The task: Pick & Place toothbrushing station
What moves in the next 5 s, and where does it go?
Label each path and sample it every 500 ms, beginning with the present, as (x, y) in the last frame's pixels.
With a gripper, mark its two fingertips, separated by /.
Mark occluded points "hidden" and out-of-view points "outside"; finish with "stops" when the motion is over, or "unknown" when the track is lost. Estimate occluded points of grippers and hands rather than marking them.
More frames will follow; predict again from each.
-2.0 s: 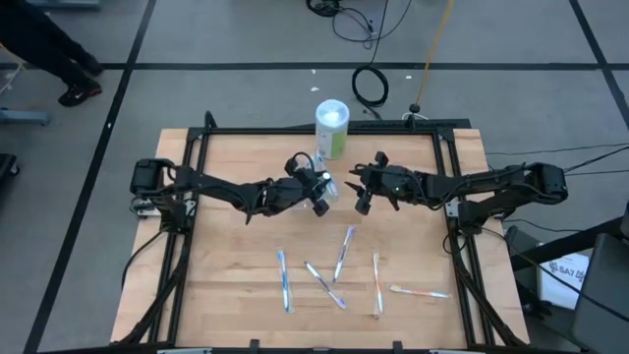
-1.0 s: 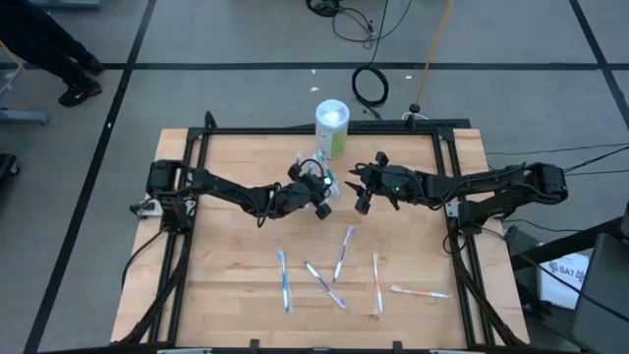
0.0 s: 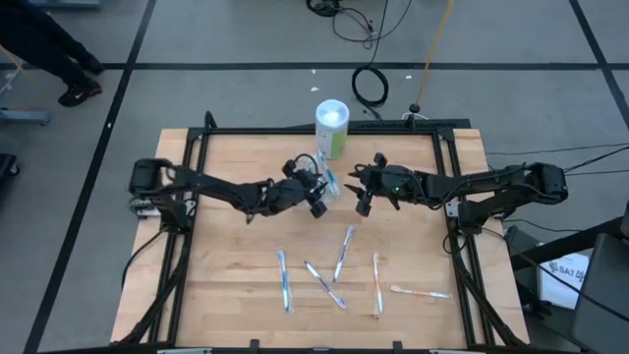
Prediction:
purple and white toothbrush: (343, 255) (343, 255) (343, 255) (343, 255) (342, 255) (340, 251) (340, 251) (333, 243) (330, 237) (328, 231) (329, 227)
robot's left gripper: (322, 175)/(327, 183) (298, 181)/(303, 189) (289, 191)/(293, 200) (290, 190)/(294, 198) (290, 189)/(293, 198) (290, 189)/(293, 198) (290, 190)/(294, 198) (295, 201)/(299, 209) (315, 215)/(318, 223) (325, 225)/(329, 237) (326, 229)/(327, 235)
robot's right gripper: (345, 184)/(348, 175) (344, 202)/(346, 193) (353, 239)/(351, 229) (348, 254)/(343, 241) (348, 246)/(342, 233) (350, 246)/(347, 239) (349, 245)/(348, 244) (342, 234)/(342, 234) (333, 225)/(332, 225) stops

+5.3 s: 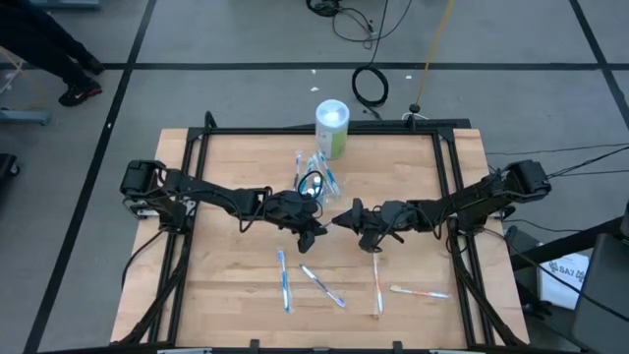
purple and white toothbrush: (329, 224) (327, 208) (324, 193) (321, 185) (327, 189) (333, 193) (338, 197) (336, 197) (336, 195) (338, 186) (341, 177)
robot's left gripper: (326, 231)/(326, 232) (327, 221)/(327, 222) (320, 194)/(321, 195) (318, 190)/(318, 191) (338, 205)/(338, 208) (341, 204)/(341, 205) (341, 204)/(341, 205) (340, 201)/(340, 208) (331, 190)/(334, 203) (320, 195)/(325, 209) (318, 199)/(323, 213)
robot's right gripper: (333, 221)/(332, 220) (334, 218)/(333, 214) (351, 201)/(353, 192) (350, 202)/(351, 187) (347, 206)/(345, 188) (338, 204)/(336, 187) (338, 199)/(337, 191) (337, 196)/(337, 194) (332, 192)/(332, 190) (337, 169)/(337, 168) (344, 160)/(344, 160)

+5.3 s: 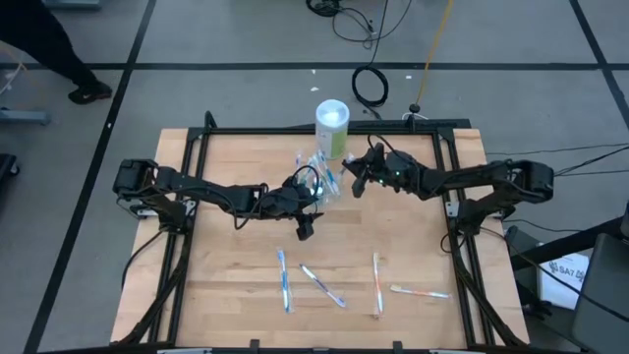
light blue and white toothbrush: (284, 281) (284, 281) (284, 281) (284, 281) (284, 281) (286, 282) (285, 263) (282, 230) (278, 198) (294, 174) (308, 177)
robot's left gripper: (318, 199)/(323, 213) (318, 196)/(323, 209) (317, 198)/(323, 211) (291, 228)/(300, 237) (277, 253)/(288, 260) (281, 263)/(292, 269) (285, 259)/(289, 261) (291, 249)/(291, 249) (284, 186)/(284, 186) (296, 159)/(296, 159) (310, 165)/(310, 165)
robot's right gripper: (343, 162)/(343, 161) (337, 170)/(338, 168) (336, 174)/(340, 167) (344, 172)/(348, 163) stops

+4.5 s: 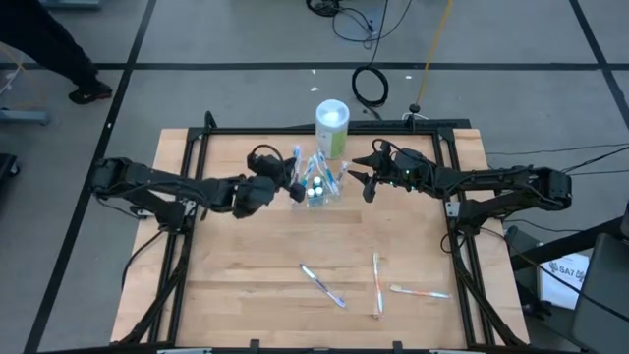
light blue and white toothbrush: (294, 174) (308, 177) (307, 179) stops
robot's left gripper: (296, 159)/(296, 159) (310, 165)/(310, 165) (309, 173)/(309, 173) (308, 179)/(309, 179) (303, 180)/(304, 181) (303, 183)/(304, 184) (300, 183)/(308, 189) (295, 183)/(303, 190) (279, 176)/(286, 184) (278, 171)/(285, 180) (277, 163)/(285, 172)
robot's right gripper: (348, 170)/(352, 161) (348, 170)/(352, 161) (349, 172)/(353, 162) (349, 172)/(353, 163) (349, 172)/(353, 163) (349, 173)/(353, 164) (351, 176)/(355, 166) (352, 177)/(356, 168) (348, 201)/(350, 191) (349, 243)/(348, 232) (375, 282)/(373, 271)

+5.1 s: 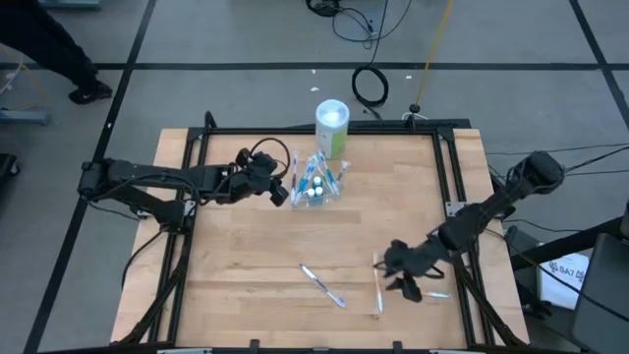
orange and white toothbrush: (420, 292) (420, 292) (420, 292) (415, 285) (406, 271) (372, 221) (343, 189) (334, 179) (328, 171) stops
robot's left gripper: (277, 163)/(285, 172) (277, 164)/(285, 172) (279, 169)/(287, 177) (279, 171)/(286, 179) (269, 165)/(276, 174) (266, 162)/(273, 171) (266, 162)/(273, 172) stops
robot's right gripper: (385, 289)/(383, 279) (405, 299)/(403, 288) (408, 297)/(406, 286) (403, 290)/(402, 286) (389, 276)/(389, 276) (362, 219)/(362, 218) (334, 186)/(334, 185) (327, 169)/(327, 169) (328, 168)/(328, 168) (329, 170)/(330, 170) (328, 177)/(329, 176)

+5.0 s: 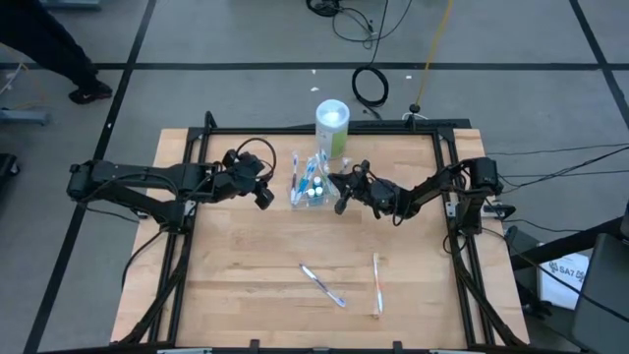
orange and white toothbrush: (377, 283) (377, 283) (377, 283) (377, 283) (377, 283) (376, 277) (374, 271) (358, 242) (343, 216) (342, 212) (343, 208)
robot's left gripper: (265, 167)/(273, 175) (265, 167)/(273, 175) (265, 167)/(273, 175) (265, 167)/(273, 175) (265, 167)/(273, 175) (265, 167)/(273, 175) (265, 167)/(273, 175) (267, 166)/(274, 175) (293, 185)/(297, 196) (332, 201)/(334, 213) (338, 204)/(339, 217)
robot's right gripper: (328, 177)/(329, 176) (327, 185)/(332, 177) (344, 230)/(347, 220) (372, 275)/(377, 270) (377, 278)/(383, 273) (371, 272)/(376, 267) (371, 267)/(371, 266) (346, 233)/(346, 233) (340, 213)/(340, 213) (340, 210)/(340, 210) (340, 202)/(340, 202)

